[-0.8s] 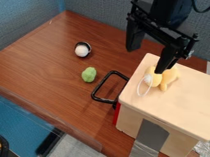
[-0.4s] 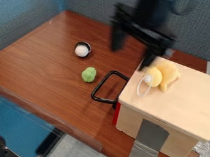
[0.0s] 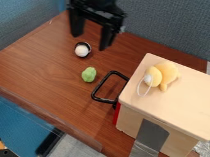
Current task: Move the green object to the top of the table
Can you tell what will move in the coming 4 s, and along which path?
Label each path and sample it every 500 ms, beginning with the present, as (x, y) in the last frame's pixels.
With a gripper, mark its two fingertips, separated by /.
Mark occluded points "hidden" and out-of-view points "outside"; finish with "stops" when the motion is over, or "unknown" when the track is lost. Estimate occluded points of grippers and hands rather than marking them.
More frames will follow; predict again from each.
green plush ball: (89, 75) (89, 75) (89, 75) (89, 75) (89, 75) (92, 75) (103, 59) (120, 59) (131, 59)
black robot gripper: (75, 36)/(102, 50) (76, 48)/(99, 61) (77, 57)/(98, 70) (78, 69)/(97, 80) (77, 72)/(95, 84) (83, 74)/(97, 83) (95, 58)/(108, 67) (112, 59)/(125, 67) (123, 59)/(135, 67)

